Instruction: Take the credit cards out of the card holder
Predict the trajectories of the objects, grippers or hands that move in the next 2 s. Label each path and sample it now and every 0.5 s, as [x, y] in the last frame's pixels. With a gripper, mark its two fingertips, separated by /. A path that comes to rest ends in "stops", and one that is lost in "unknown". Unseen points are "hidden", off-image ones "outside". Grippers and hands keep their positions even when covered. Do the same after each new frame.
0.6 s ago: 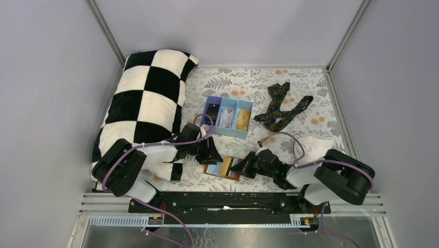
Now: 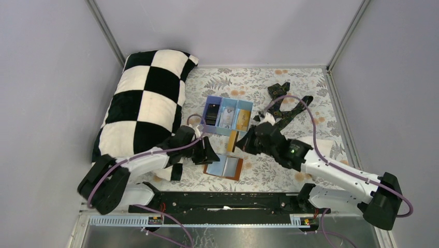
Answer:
gold credit card with black stripe: [233, 141] [237, 131] [242, 121] stops
robot's left gripper: [213, 161]/[219, 159] [205, 152]/[213, 151] [202, 154]/[210, 152] [200, 155]/[208, 153] [191, 130]/[201, 129]
robot's right gripper: [237, 143]/[237, 143] [243, 119]/[243, 119] [246, 114]/[246, 114] [238, 114]/[251, 112] [246, 91]/[268, 92]

